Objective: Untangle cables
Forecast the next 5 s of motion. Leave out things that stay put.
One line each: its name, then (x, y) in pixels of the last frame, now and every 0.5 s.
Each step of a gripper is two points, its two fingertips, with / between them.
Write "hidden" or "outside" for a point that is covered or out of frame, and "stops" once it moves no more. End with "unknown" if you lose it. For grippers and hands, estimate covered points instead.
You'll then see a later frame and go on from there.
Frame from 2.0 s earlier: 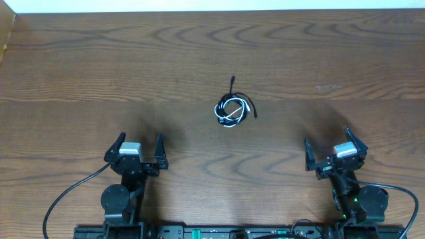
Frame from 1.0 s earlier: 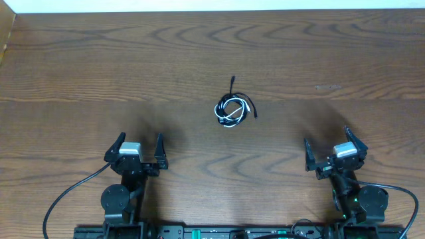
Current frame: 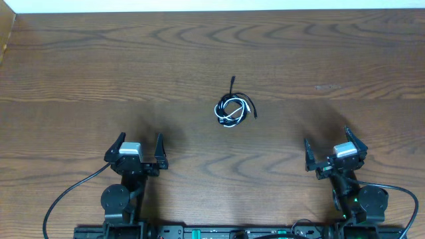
robot's left gripper: (126, 134)/(161, 136) (126, 134)/(161, 136) (126, 134)/(161, 136) (124, 127)/(159, 129) (118, 104)/(155, 106) (120, 76)/(157, 78) (176, 73)/(207, 81) (204, 81)/(217, 81) (213, 98)/(220, 98) (218, 101)/(224, 101) (216, 101)/(221, 101)
robot's right gripper: (305, 139)/(342, 128) (306, 139)/(343, 128) (299, 142)/(335, 128) (301, 136)/(336, 121) (303, 106)/(339, 90) (298, 81)/(330, 62) (293, 81)/(322, 66) (297, 80)/(321, 71) (296, 82)/(320, 75) stops

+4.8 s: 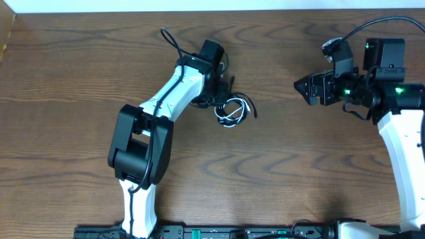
black cable: (234, 106) (234, 106) (234, 106) (234, 106) (234, 104) (234, 97) (234, 97) (234, 97) (236, 100) (240, 106) (242, 107)
white cable: (232, 112) (232, 112) (232, 111) (232, 111) (231, 107) (229, 100) (229, 100) (229, 100) (231, 103) (235, 105) (239, 105)
robot's left gripper: (216, 102)/(222, 103) (216, 101)/(221, 102) (218, 104)/(223, 104) (221, 104)/(222, 104) (228, 76)/(229, 76) (230, 70)/(231, 71) (222, 78)/(231, 79) (221, 103)/(225, 102) (208, 106)/(217, 104) (212, 107)/(222, 104) (223, 102)/(224, 102)
robot's right gripper: (295, 84)/(320, 77) (295, 85)/(320, 78) (295, 86)/(320, 79) (294, 83)/(319, 77) (275, 74)/(299, 70) (268, 74)/(288, 72) (276, 78)/(299, 78) (279, 81)/(303, 82) stops

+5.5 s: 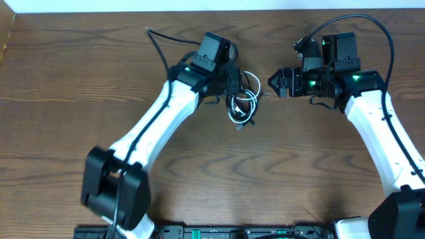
black cable: (242, 103) (223, 102) (212, 102) (212, 102) (212, 102) (210, 100) (208, 98) stops
white cable: (244, 100) (230, 100) (220, 99) (220, 102) (220, 102) hidden hidden (216, 97) (216, 97) (213, 92) (208, 89)
robot's left gripper: (236, 81)/(237, 81) (226, 65)/(227, 65) (229, 52)/(230, 52) (210, 84)/(220, 84) (220, 113)/(228, 117) (227, 118)/(234, 124) (222, 113)/(231, 120) (220, 105)/(231, 113) (220, 96)/(232, 105) (219, 107)/(229, 114) (222, 110)/(225, 113)
robot's right gripper: (269, 81)/(292, 80) (260, 81)/(281, 78) (258, 79)/(279, 76) (264, 79)/(286, 78) (268, 82)/(291, 81) (278, 80)/(301, 80) (296, 77)/(321, 80) stops

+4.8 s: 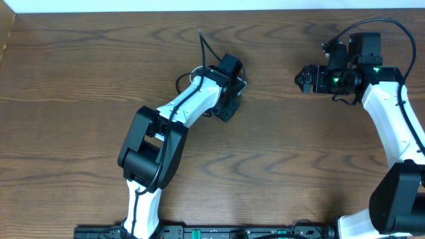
black cable: (208, 96) (210, 93) (221, 86) (214, 81) (228, 75) (230, 74) (230, 76) (230, 78) (230, 79) (235, 82) (245, 85)
white cable: (211, 89) (210, 88) (219, 82) (211, 80) (227, 72) (227, 76) (231, 81) (234, 87) (239, 87) (257, 88) (279, 89)
robot's left gripper: (218, 108)/(229, 115) (221, 115)/(222, 115) (225, 75)/(226, 75) (216, 61)/(217, 61) (228, 52)/(229, 51) (235, 51)/(236, 51) (234, 53)/(235, 52) (233, 52)/(234, 52) (233, 53)/(234, 52) (209, 68)/(210, 68) (199, 72)/(200, 72)
robot's right gripper: (296, 79)/(322, 81) (295, 79)/(320, 81) (268, 66)/(285, 63) (243, 65)/(256, 64) (226, 63)/(241, 64) (229, 59)/(244, 60) (243, 62)/(252, 64) (253, 67)/(257, 68) (250, 73)/(251, 73) (285, 72)/(285, 72) (330, 82)/(330, 82)

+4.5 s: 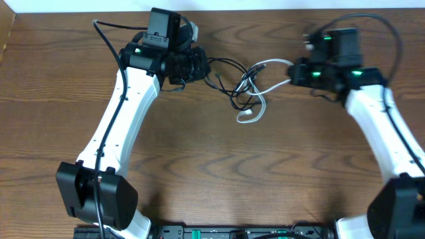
black cable: (236, 82) (246, 85) (252, 88) (247, 92) (240, 97) (242, 111) (261, 108) (271, 106) (251, 110) (252, 114) (252, 118)
white cable: (258, 88) (280, 89) (296, 91) (298, 96) (291, 98) (286, 100) (296, 87) (303, 86) (281, 89) (282, 96) (282, 104)
robot's left gripper: (207, 69)/(208, 68) (199, 72)/(200, 72) (200, 73)/(201, 73) (188, 78)/(189, 78) (187, 81)/(198, 80) (202, 84)/(221, 83) (223, 85)/(240, 85) (229, 80)/(245, 81) (255, 75)/(269, 80) (265, 90)/(276, 94) (254, 98)/(266, 101)
robot's right gripper: (290, 71)/(290, 71) (332, 83)/(332, 83) (360, 100)/(360, 100) (361, 112)/(361, 112) (338, 95)/(338, 95) (312, 82)/(312, 82) (320, 56)/(320, 56) (300, 58)/(300, 58) (299, 60)/(299, 60) (298, 65)/(298, 65) (304, 67)/(307, 67)

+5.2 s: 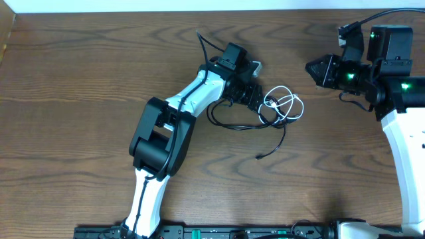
black cable: (252, 119) (248, 114) (243, 110) (240, 108) (229, 101) (222, 96) (236, 96) (251, 96) stops
white cable: (282, 105) (276, 98) (270, 92) (267, 87) (259, 84) (255, 83) (262, 91) (270, 100) stops
robot's left gripper: (251, 98)/(264, 101) (256, 103)/(263, 105) (251, 108)/(252, 108) (252, 83)/(253, 83) (247, 80)/(248, 80) (252, 62)/(252, 62) (242, 49)/(243, 50) (228, 32)/(229, 32) (223, 45)/(224, 46) (203, 59)/(204, 59) (206, 66)/(211, 65)
robot's right gripper: (307, 67)/(310, 68) (309, 70)/(313, 71) (310, 70)/(315, 71) (289, 70)/(297, 70) (269, 76)/(280, 75) (261, 85)/(266, 85) (279, 92)/(279, 92) (288, 100)/(288, 100) (274, 84)/(286, 86) (259, 88)/(268, 90) (264, 93)/(264, 93)

